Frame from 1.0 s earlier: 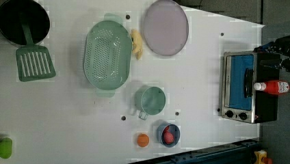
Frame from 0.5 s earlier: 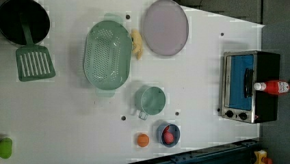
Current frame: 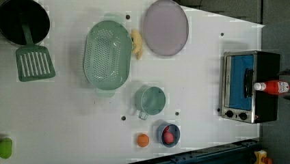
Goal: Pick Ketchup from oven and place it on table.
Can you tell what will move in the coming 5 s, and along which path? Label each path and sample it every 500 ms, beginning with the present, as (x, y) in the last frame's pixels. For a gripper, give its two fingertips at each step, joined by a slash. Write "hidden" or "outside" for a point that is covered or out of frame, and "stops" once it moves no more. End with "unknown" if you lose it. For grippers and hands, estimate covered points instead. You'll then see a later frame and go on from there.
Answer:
red ketchup bottle: (273, 87) (273, 87) (273, 87) (273, 88) (273, 88) (261, 77) (249, 66) (228, 67) (204, 80) (186, 87) (181, 85)
black robot gripper: outside outside outside outside (276, 80)/(278, 98) (264, 67)/(268, 85) (252, 54)/(258, 72) (230, 55)/(239, 71) (204, 69)/(214, 82) (185, 78)/(195, 90) (191, 64)/(201, 79)

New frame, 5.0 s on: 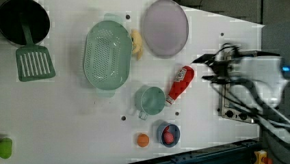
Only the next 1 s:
black robot gripper: (191, 63)/(202, 77) (265, 26)/(269, 50) (261, 54)/(272, 75)

